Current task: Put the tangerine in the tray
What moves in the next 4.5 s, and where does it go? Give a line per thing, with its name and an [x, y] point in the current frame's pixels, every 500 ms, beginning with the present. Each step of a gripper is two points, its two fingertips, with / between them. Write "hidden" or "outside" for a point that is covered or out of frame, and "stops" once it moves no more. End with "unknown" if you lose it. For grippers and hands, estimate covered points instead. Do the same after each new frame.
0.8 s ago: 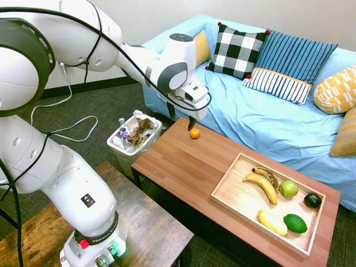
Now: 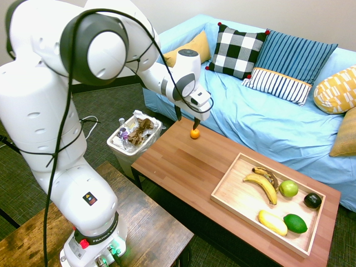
small orange tangerine: [195, 133] [195, 133] [195, 133] [195, 133] [195, 134] [197, 131] [222, 143] [243, 171] [242, 189] [242, 190]
gripper: [195, 128]/[181, 119] [196, 127]/[185, 120] [200, 134]/[189, 127] [200, 138]/[190, 131] [200, 138]/[190, 132] [198, 135]/[193, 132] [225, 134]/[220, 130] [249, 185]/[245, 178] [242, 194]/[238, 188] [241, 196]/[236, 188]

